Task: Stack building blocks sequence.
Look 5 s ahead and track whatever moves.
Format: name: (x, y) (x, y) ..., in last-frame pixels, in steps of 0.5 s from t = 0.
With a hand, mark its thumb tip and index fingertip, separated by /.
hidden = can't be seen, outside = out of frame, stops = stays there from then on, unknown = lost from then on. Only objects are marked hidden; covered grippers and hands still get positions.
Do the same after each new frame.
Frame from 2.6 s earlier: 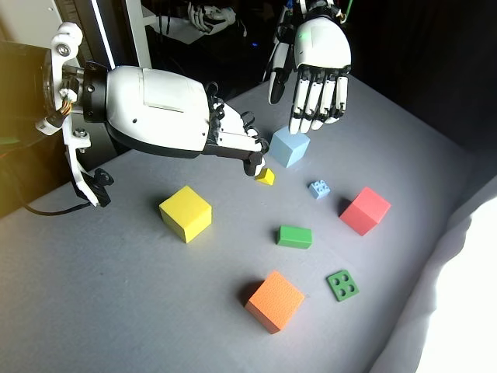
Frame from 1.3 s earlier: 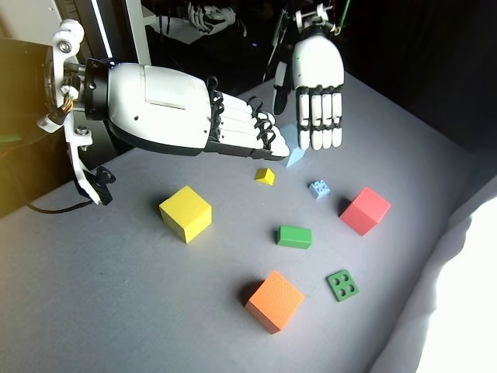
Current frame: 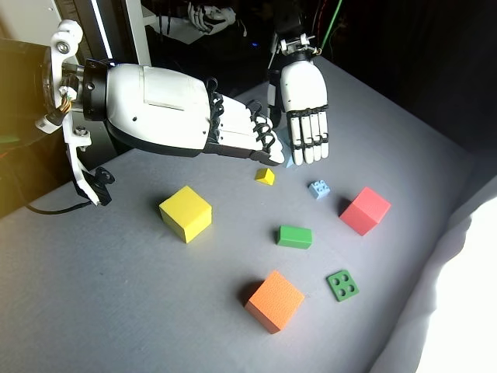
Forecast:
light blue cube: (290, 145) (290, 145) (289, 146) (289, 146) (290, 147) (303, 154) (325, 165) (346, 176) (363, 184) (371, 188) (372, 190)
left robot hand: (208, 136)/(270, 134) (208, 136)/(269, 137) (208, 136)/(267, 139) (208, 136)/(265, 141) (208, 137)/(263, 143) (208, 137)/(264, 143) (208, 137)/(266, 141) (208, 136)/(267, 140) (208, 136)/(265, 141) (208, 136)/(266, 140) (208, 136)/(268, 137)
right robot hand: (274, 127)/(298, 164) (278, 131)/(302, 166) (279, 133)/(299, 168) (278, 134)/(294, 168) (278, 136)/(289, 166) (290, 142)/(302, 172) (312, 152)/(327, 184) (334, 161)/(350, 196) (350, 171)/(368, 205) (357, 175)/(375, 209) (358, 178)/(376, 212)

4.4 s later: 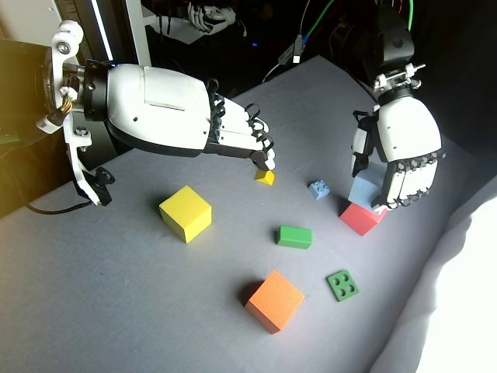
light blue cube: (370, 187) (372, 190) (373, 192) (383, 193) (381, 195) (380, 196) (381, 197) (382, 198) (383, 200) stops
left robot hand: (208, 136)/(266, 141) (208, 136)/(269, 137) (208, 136)/(266, 140) (208, 136)/(266, 141) (208, 136)/(265, 141) (208, 137)/(264, 143) (208, 137)/(264, 142) (208, 136)/(268, 136) (208, 136)/(273, 127) (206, 136)/(276, 120) (198, 145)/(264, 130)
right robot hand: (356, 175)/(375, 208) (358, 178)/(376, 211) (359, 180)/(377, 213) (368, 180)/(387, 213) (365, 182)/(384, 215) (364, 184)/(383, 217) (362, 189)/(390, 226) (357, 192)/(395, 233) (350, 194)/(397, 238) (347, 195)/(398, 239) (351, 194)/(403, 236)

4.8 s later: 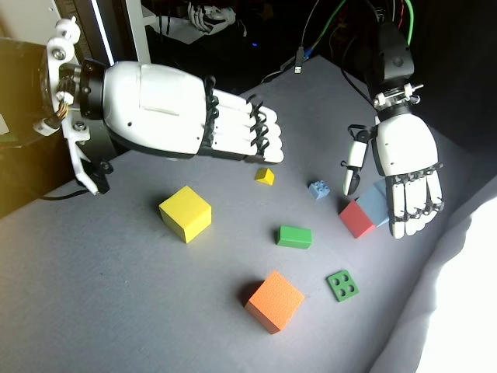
large yellow cube: (186, 214) (186, 214) (186, 214) hidden hidden hidden (187, 213) (196, 217) hidden hidden (304, 281)
left robot hand: (203, 136)/(276, 117) (190, 159)/(245, 149) (184, 188)/(251, 196) (178, 198)/(243, 210) (174, 201)/(237, 213) (173, 202)/(232, 211) (175, 201)/(220, 206) (185, 202)/(219, 206) (234, 227)/(271, 236) (275, 247)/(318, 268) (288, 255)/(336, 289)
right robot hand: (348, 194)/(398, 237) (356, 194)/(411, 235) (366, 191)/(426, 232) (363, 176)/(423, 216) (353, 159)/(410, 197) (335, 145)/(381, 184) (310, 133)/(340, 173) (287, 121)/(300, 160) (282, 115)/(287, 153) (279, 112)/(282, 149) (276, 112)/(280, 150)

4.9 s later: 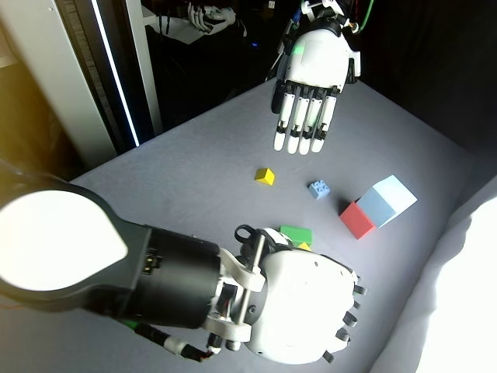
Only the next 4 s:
left robot hand: (290, 252)/(340, 286) (278, 269)/(321, 300) (284, 268)/(328, 298) (288, 265)/(334, 296) (286, 263)/(330, 299) (288, 255)/(337, 302) (297, 239)/(354, 302) (305, 224)/(371, 303) (310, 214)/(381, 303)
right robot hand: (276, 113)/(278, 150) (276, 111)/(286, 152) (265, 104)/(262, 139) (258, 98)/(244, 128) (260, 96)/(245, 125) stops

